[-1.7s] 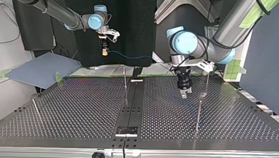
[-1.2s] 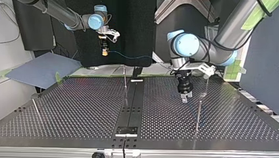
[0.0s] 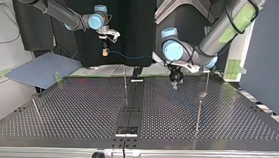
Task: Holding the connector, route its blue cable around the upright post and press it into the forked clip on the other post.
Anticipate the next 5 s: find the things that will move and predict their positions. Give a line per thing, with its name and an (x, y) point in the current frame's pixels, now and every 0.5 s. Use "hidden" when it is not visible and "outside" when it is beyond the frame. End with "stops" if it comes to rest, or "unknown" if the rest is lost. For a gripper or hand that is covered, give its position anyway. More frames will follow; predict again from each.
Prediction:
robot's left gripper: (178, 85) (175, 80) (173, 77) (171, 73) (169, 74) (169, 71) (168, 67) (163, 64) (155, 62) (147, 57) (141, 58)

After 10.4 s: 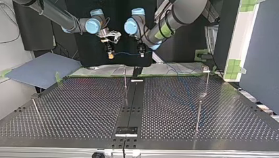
blue cable with connector: (169, 67) (166, 67) (165, 67) (164, 68) (163, 70) (162, 72) stops
robot's left gripper: (142, 56) (136, 57) (135, 58) (134, 60) (135, 62) (135, 63) (136, 62) (135, 65) (136, 65) (137, 65) (139, 66)
robot's right gripper: (112, 55) (107, 57) (104, 59) (103, 62) (100, 63) (97, 64) (96, 64) stops

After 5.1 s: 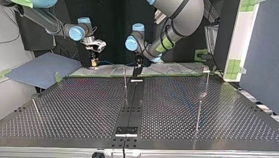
blue cable with connector: (161, 73) (161, 73) (161, 74) (160, 74) (159, 75) (159, 76) (158, 76) (157, 78) (156, 79) (153, 81) (151, 81)
robot's left gripper: (139, 66) (142, 68) (143, 71) (144, 73) (145, 75) (146, 76) (147, 76) (148, 77) (148, 79) (149, 80) (151, 82)
robot's right gripper: (95, 62) (96, 60) (96, 61) (95, 64) (93, 66) (91, 68) (92, 66) (91, 68) (89, 74) (85, 76) (77, 77)

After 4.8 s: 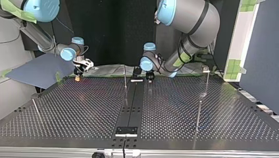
blue cable with connector: (151, 82) (151, 79) (152, 77) (153, 75) stops
robot's left gripper: (150, 81) (151, 82) (148, 75) (141, 72) (138, 69) (132, 66) (128, 63) (127, 63) (128, 62) (130, 62) (135, 56)
robot's right gripper: (79, 77) (78, 77) (80, 76) (82, 76) (83, 75) (84, 75) (85, 75) (86, 75) (86, 75) stops

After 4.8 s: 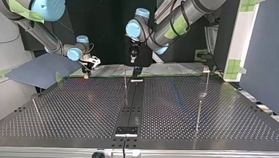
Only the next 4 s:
robot's left gripper: (132, 59) (137, 52) (141, 47) (145, 41) (148, 38) (152, 33) (152, 36) (157, 37) (159, 37)
robot's right gripper: (87, 75) (88, 75) (89, 75) (89, 75) (89, 75) (89, 75) (88, 76) (87, 79) (84, 82)

